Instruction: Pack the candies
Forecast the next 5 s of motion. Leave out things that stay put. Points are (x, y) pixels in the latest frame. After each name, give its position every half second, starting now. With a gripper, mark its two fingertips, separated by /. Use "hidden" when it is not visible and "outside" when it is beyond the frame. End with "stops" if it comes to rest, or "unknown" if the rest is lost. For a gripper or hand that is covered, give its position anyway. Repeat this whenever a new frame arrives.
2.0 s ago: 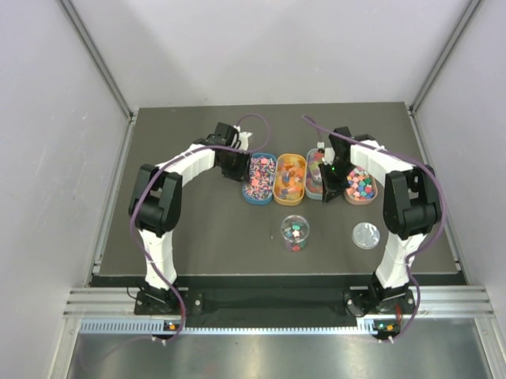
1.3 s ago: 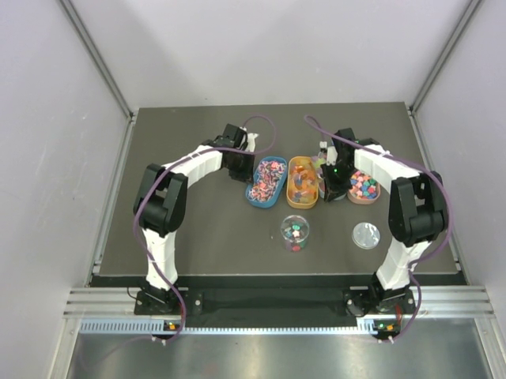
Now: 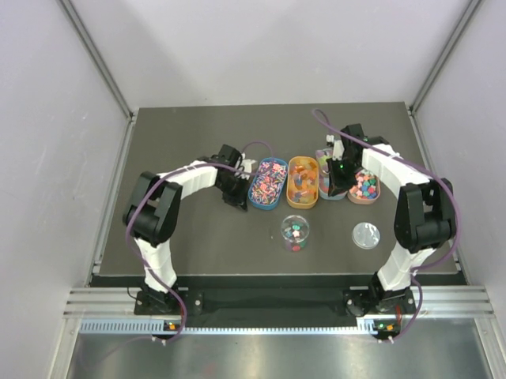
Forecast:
clear plastic scoop: (327, 163) (331, 165) (332, 162) (331, 153) (323, 196) (312, 213) (305, 226) (301, 206) (299, 176) (297, 149) (296, 144)
robot's left gripper: (246, 210)/(246, 210) (258, 206)/(258, 206) (259, 205)/(261, 206) (232, 158)/(237, 160) (227, 152)/(233, 153) (227, 149)/(233, 150) (225, 151)/(231, 151) (224, 151)/(230, 152) (231, 139)/(236, 140) (275, 117)/(277, 118) (285, 137)/(287, 138)
robot's right gripper: (330, 194)/(332, 194) (335, 194)/(337, 194) (337, 193)/(339, 193) (351, 183)/(353, 182) (358, 205)/(358, 203) (353, 206)/(352, 204) (352, 204)/(351, 202) (353, 199)/(351, 197) (358, 170)/(358, 167) (332, 166)/(332, 164) (331, 163)/(332, 161)

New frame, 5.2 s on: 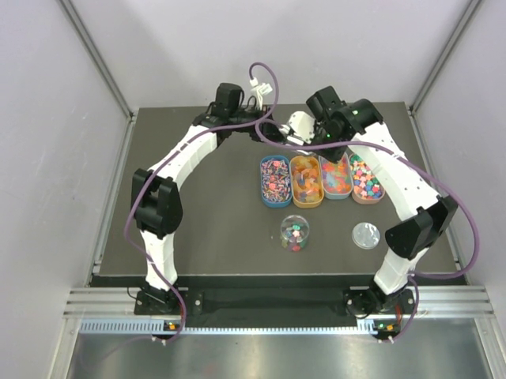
clear plastic scoop: (296, 142) (303, 147) (311, 159) (316, 177) (314, 189) (313, 193) (313, 187) (308, 184) (305, 183) (304, 181) (304, 178)
robot's left gripper: (285, 140)/(286, 140) (289, 142)/(291, 143) (250, 147)/(254, 148) (247, 177)/(251, 178) (246, 175)/(249, 176) (247, 175)/(251, 175) (250, 175)/(253, 175) (249, 178)/(253, 178) (249, 178)/(253, 179) (248, 185)/(251, 186) (249, 186)/(253, 186)
robot's right gripper: (330, 159)/(331, 157) (327, 147)/(328, 145) (331, 163)/(332, 162) (328, 191)/(329, 190) (319, 199)/(321, 199) (324, 209)/(326, 209) (323, 204)/(325, 204) (318, 209)/(320, 208) (314, 209)/(316, 209) (313, 213)/(315, 212) (313, 201)/(315, 201)

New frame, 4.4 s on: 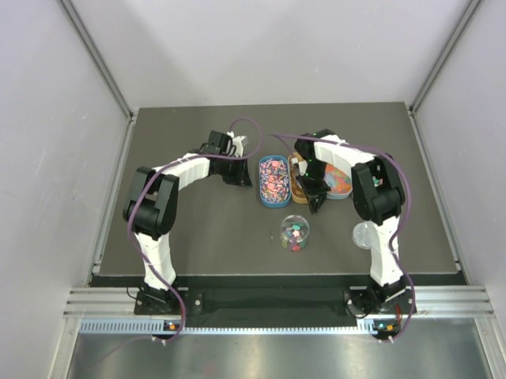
clear plastic scoop: (304, 182) (304, 178) (305, 174) (310, 174) (315, 174) (320, 177) (317, 195) (314, 212) (311, 225) (308, 222) (305, 216)
robot's left gripper: (248, 185)/(251, 186) (249, 186)/(252, 186) (251, 187)/(255, 188) (254, 190)/(258, 191) (247, 179)/(251, 180) (230, 166)/(234, 168) (227, 162)/(231, 164) (225, 162)/(230, 163) (225, 165)/(229, 167) (225, 164)/(230, 165) (229, 164)/(233, 165)
robot's right gripper: (313, 213)/(315, 212) (313, 203)/(315, 202) (315, 207)/(317, 206) (318, 196)/(320, 196) (331, 196)/(333, 195) (339, 202)/(340, 200) (363, 227)/(363, 225) (363, 220)/(362, 218) (356, 209)/(355, 207) (350, 199)/(349, 197) (354, 191)/(353, 189)

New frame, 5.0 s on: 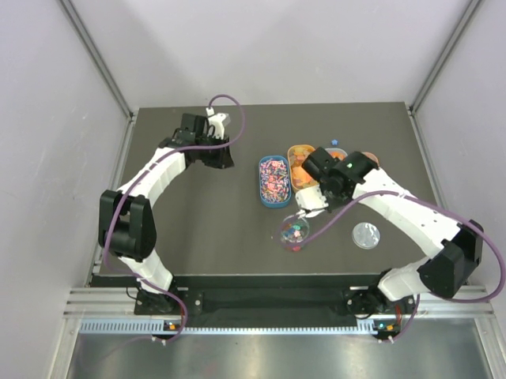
clear plastic scoop: (305, 216) (293, 181) (282, 147) (289, 145) (297, 143) (292, 170) (284, 191) (283, 185) (281, 180) stops
robot's left gripper: (229, 164)/(233, 165) (261, 133)/(261, 133) (281, 154)/(281, 154) (286, 153)/(286, 153) (269, 147)/(269, 147) (239, 193)/(239, 193) (256, 205)/(256, 205) (266, 207)/(266, 207) (270, 206)/(270, 206) (269, 206)/(269, 206) (248, 165)/(248, 165)
robot's right gripper: (354, 191)/(353, 189) (327, 168)/(327, 166) (318, 160)/(318, 158) (314, 152)/(315, 150) (309, 148)/(311, 147) (298, 181)/(299, 180) (291, 196)/(292, 195) (291, 196)/(293, 195) (297, 205)/(298, 204) (292, 198)/(294, 197) (301, 201)/(302, 200)

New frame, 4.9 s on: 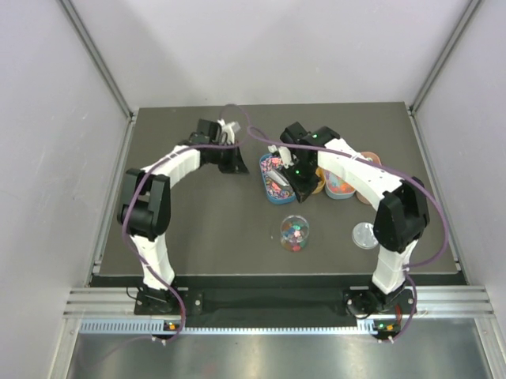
clear plastic scoop: (281, 179) (281, 176) (282, 174) (285, 183) (288, 191) (287, 188) (285, 185) (283, 185) (282, 185) (285, 183) (289, 180)
robot's left gripper: (249, 173)/(249, 173) (267, 158)/(267, 158) (276, 171)/(276, 171) (275, 173)/(275, 173) (255, 154)/(255, 154) (253, 158)/(253, 158) (259, 154)/(259, 154) (266, 156)/(266, 156) (267, 158)/(267, 158) (260, 198)/(260, 198) (272, 198)/(272, 198)
robot's right gripper: (300, 201)/(302, 200) (302, 201)/(304, 199) (297, 187)/(299, 186) (298, 188)/(299, 187) (303, 201)/(304, 200) (300, 203)/(301, 203) (296, 203)/(298, 202) (294, 203)/(296, 203) (293, 208)/(295, 207) (299, 200)/(300, 199) (303, 199)/(305, 199)

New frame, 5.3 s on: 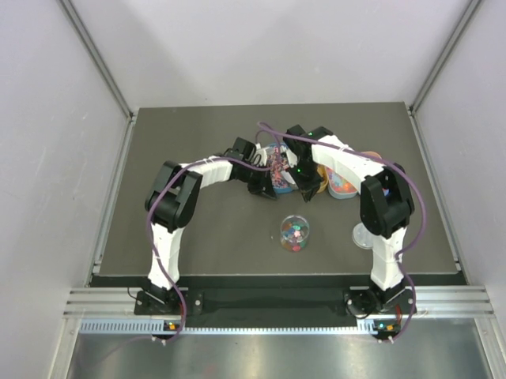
clear plastic scoop: (291, 179) (286, 178) (285, 181) (286, 182) (288, 181) (288, 176) (287, 163) (289, 164) (295, 168) (293, 166) (298, 167)
robot's left gripper: (277, 198)/(277, 198) (251, 149)/(251, 149) (263, 139)/(263, 139) (276, 143)/(276, 143) (271, 152)/(271, 152) (263, 147)/(264, 147) (277, 141)/(277, 141) (280, 162)/(280, 162) (287, 165)/(287, 165) (271, 159)/(271, 159) (254, 187)/(254, 187)
robot's right gripper: (306, 200)/(308, 200) (301, 198)/(302, 197) (300, 204)/(302, 203) (302, 204)/(304, 203) (306, 202)/(308, 201) (308, 191)/(310, 190) (309, 174)/(311, 172) (309, 174)/(310, 172) (309, 170)/(310, 169) (305, 167)/(306, 166) (312, 171)/(314, 169)

